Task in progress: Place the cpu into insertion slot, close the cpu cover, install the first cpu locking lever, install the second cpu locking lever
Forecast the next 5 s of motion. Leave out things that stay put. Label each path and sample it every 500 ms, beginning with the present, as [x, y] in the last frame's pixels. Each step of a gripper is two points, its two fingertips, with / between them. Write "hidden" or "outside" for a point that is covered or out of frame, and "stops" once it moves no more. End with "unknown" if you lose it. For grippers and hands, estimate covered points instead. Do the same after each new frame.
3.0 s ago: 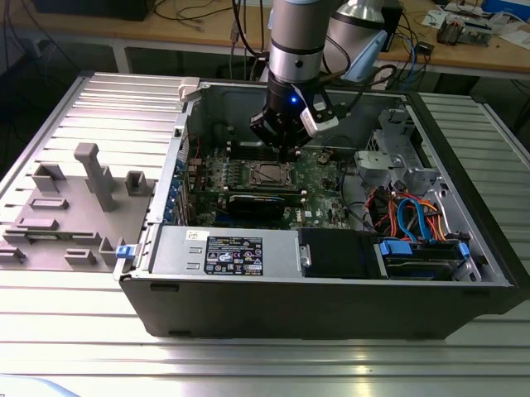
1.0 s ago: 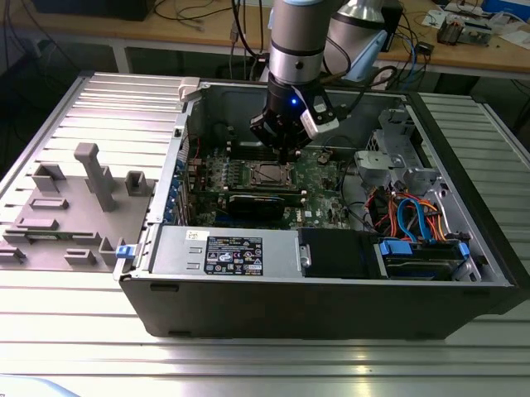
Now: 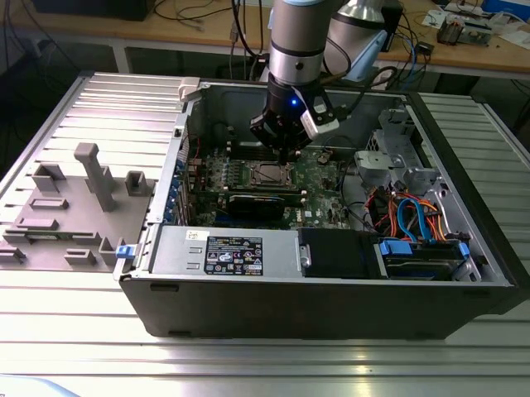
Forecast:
gripper: [282, 163]/[282, 163] [282, 165]/[282, 165] [279, 173]/[279, 173] [276, 177]/[276, 177] [270, 178]/[270, 178] [268, 180]/[268, 180] [267, 181]/[267, 181] [261, 181]/[261, 181] [260, 184]/[260, 184] [255, 183]/[255, 183] [255, 184]/[254, 184]

